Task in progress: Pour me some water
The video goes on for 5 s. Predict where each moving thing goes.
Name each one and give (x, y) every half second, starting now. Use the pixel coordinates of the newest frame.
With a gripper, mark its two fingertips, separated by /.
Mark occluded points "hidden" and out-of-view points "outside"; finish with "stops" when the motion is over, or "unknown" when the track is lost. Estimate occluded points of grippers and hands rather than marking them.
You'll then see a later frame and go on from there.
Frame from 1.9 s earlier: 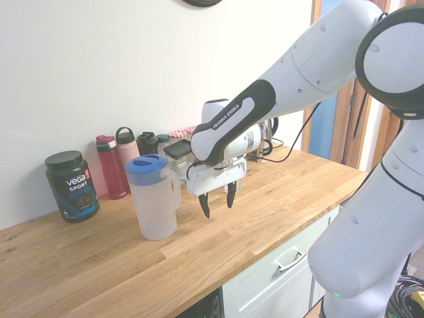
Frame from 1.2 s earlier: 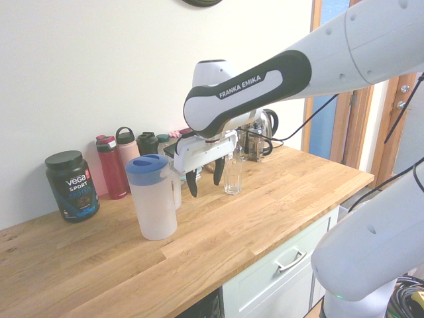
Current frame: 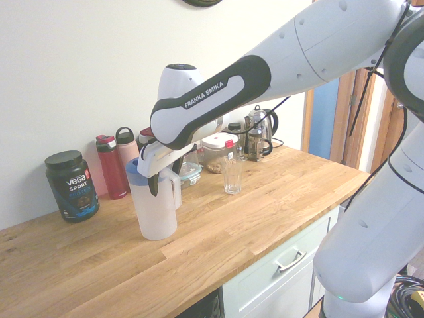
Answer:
translucent pitcher with blue lid: (154, 197) (155, 196) (153, 196) (152, 196) (160, 182) (191, 164) (223, 158) (238, 156) (250, 151) (267, 145) (272, 151)
robot gripper: (155, 196)/(175, 184) (162, 192)/(175, 184) (166, 190)/(173, 186) (166, 189)/(171, 186) (176, 174)/(181, 171) (208, 157)/(213, 154) (240, 151)/(245, 148) (255, 150)/(259, 147) (267, 146)/(271, 143) (284, 140)/(288, 138) (290, 142)/(292, 140)

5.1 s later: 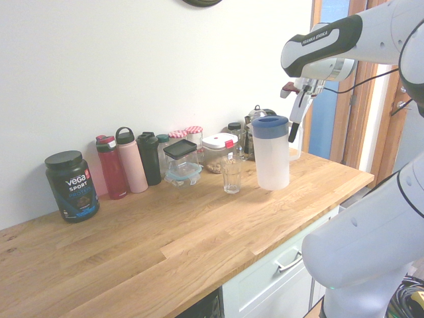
translucent pitcher with blue lid: (273, 152) (275, 154) (272, 154) (268, 155) (269, 153) (270, 149) (265, 148) (260, 147) (252, 150) (245, 149) (213, 156)
robot gripper: (291, 142)/(293, 140) (292, 142)/(292, 140) (288, 141)/(288, 139) (282, 142)/(281, 140) (279, 139)/(279, 137) (278, 135)/(278, 133) (276, 135)/(276, 133) (273, 136)/(274, 134) (271, 137)/(272, 135) (265, 138)/(268, 137) (229, 150)/(233, 148)

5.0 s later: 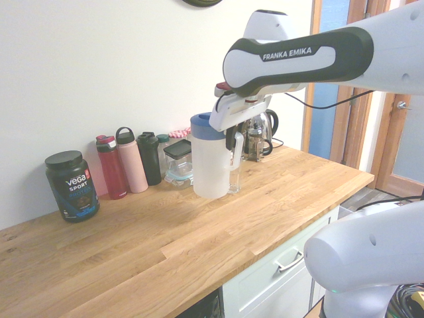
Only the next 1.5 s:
translucent pitcher with blue lid: (213, 156) (182, 174) (164, 188) (154, 197)
robot gripper: (229, 150)/(233, 148) (197, 170)/(201, 166) (177, 184)/(181, 180) (166, 196)/(170, 192)

